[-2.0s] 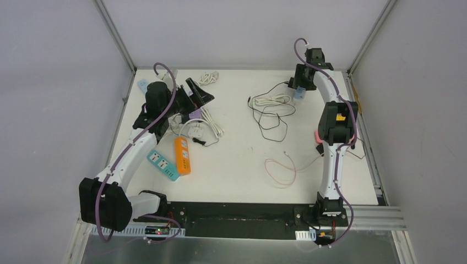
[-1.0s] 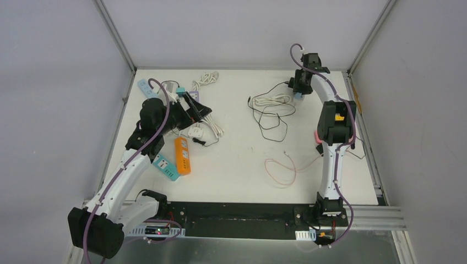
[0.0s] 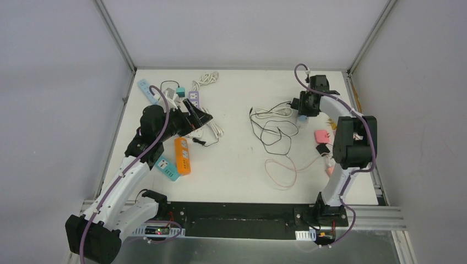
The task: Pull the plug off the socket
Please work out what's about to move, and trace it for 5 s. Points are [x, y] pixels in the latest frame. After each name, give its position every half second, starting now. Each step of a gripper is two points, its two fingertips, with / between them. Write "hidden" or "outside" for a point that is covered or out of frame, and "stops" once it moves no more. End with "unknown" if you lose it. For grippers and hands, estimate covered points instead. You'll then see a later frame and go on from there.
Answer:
white power strip: [303, 110] [291, 120] [269, 129] [250, 137] stops
light blue plug: [303, 117] [292, 128] [274, 135] [258, 141] stops
black power adapter with cord: [298, 104] [285, 116] [264, 127] [245, 138] stops
robot's left gripper: [198, 122]/[211, 115] [199, 125]/[213, 119] [199, 128]/[213, 123] [211, 140]/[226, 142] [221, 133]/[238, 135] [234, 136]/[248, 140] [238, 137]/[247, 141] [241, 138]/[247, 140] stops
robot's right gripper: [299, 114]/[305, 115] [286, 126]/[292, 126] [261, 143]/[265, 139] [254, 151]/[260, 140] [262, 140]/[268, 130] [258, 139]/[264, 130] [254, 143]/[259, 137] stops

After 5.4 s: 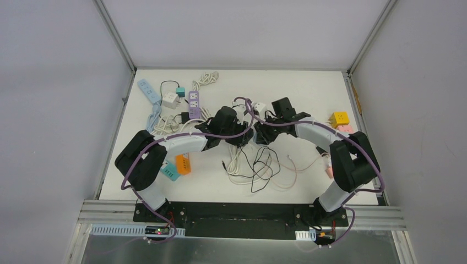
white power strip: [249, 136] [249, 137] [250, 137] [251, 137] [252, 138] [252, 138] [254, 138] [257, 138] stops
light blue plug: [258, 137] [258, 137] [259, 138] [260, 138] [261, 138] [262, 138] [265, 138] [271, 133] [287, 128] [305, 126] [305, 125]
robot's right gripper: [257, 142]/[259, 138] [257, 143]/[260, 139] [259, 142]/[262, 138] [260, 141]/[263, 138] [259, 143]/[262, 139] [262, 141]/[265, 137] [261, 142]/[264, 138] [263, 143]/[265, 140] [295, 124]/[300, 124] [300, 123]/[309, 124] [300, 120]/[312, 120]

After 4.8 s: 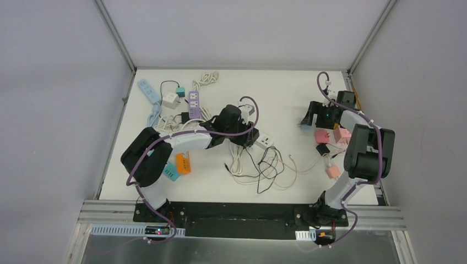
robot's left gripper: [248, 139]/[253, 141] [249, 138]/[254, 140] [244, 138]/[256, 141] [246, 128]/[259, 132] [249, 133]/[257, 136] stops
robot's right gripper: [302, 122]/[316, 125] [280, 125]/[286, 123] [267, 136]/[268, 136] [266, 138]/[266, 138] stops

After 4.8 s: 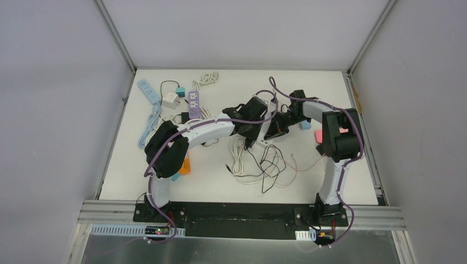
black power adapter with cord: [251, 137] [251, 138] [251, 138] [250, 138] [248, 138] [247, 137] [248, 134] [240, 120] [227, 92] [204, 74] [167, 61]
robot's left gripper: [252, 135]/[257, 137] [251, 135]/[256, 138] [252, 135]/[257, 138] [250, 134]/[256, 136] [249, 133]/[254, 135] [248, 134]/[254, 136] [252, 129]/[257, 132] [239, 116]/[245, 118] [225, 89]/[231, 90] [201, 59]/[208, 60] [161, 56]/[170, 56]
robot's right gripper: [265, 139]/[265, 139] [265, 139]/[265, 139] [264, 139]/[264, 139] [264, 139]/[264, 139] [262, 140]/[262, 140] [261, 141]/[261, 141] [260, 142]/[261, 142] [264, 138]/[267, 137] [273, 141]/[271, 130] [267, 140]/[261, 122] [280, 132]/[284, 119]

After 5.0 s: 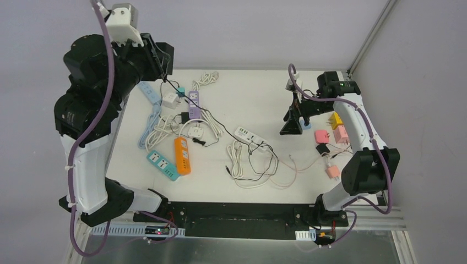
white power strip: [251, 138] [250, 138] [250, 138] [250, 138] [250, 138] [250, 138] [251, 138] [251, 138] [245, 136] [237, 133] [230, 131]
black power adapter with cord: [164, 59] [169, 62] [189, 126] [197, 134] [207, 144] [212, 150] [212, 150] [212, 150] [211, 150] stops
robot's left gripper: [158, 53]/[167, 53] [164, 56]/[172, 56] [188, 122]/[194, 121] [198, 131]/[203, 130] [194, 133]/[206, 130] [212, 118]/[223, 117] [245, 141]/[256, 147] [250, 142]/[260, 149] [230, 128]/[244, 133] [208, 130]/[223, 133] [198, 129]/[218, 131]
robot's right gripper: [280, 133]/[283, 120] [278, 139]/[282, 127] [278, 142]/[283, 132] [278, 143]/[283, 132] [278, 144]/[283, 134] [279, 143]/[284, 134] [281, 143]/[286, 134] [281, 142]/[287, 134] [274, 146]/[281, 142] [255, 146]/[257, 146] [244, 137]/[249, 135]

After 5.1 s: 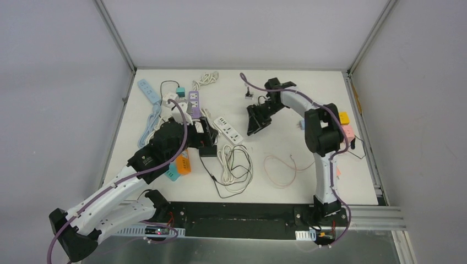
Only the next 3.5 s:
robot's left gripper: [196, 128]/[217, 130] [182, 100]/[205, 100] [171, 85]/[196, 87] [166, 98]/[190, 100] [167, 98]/[191, 100] [170, 98]/[194, 99] stops
robot's right gripper: [249, 134]/[254, 132] [303, 107]/[318, 94] [329, 90]/[350, 84] [331, 83]/[353, 80] [330, 81]/[351, 80] [333, 78]/[352, 79] stops

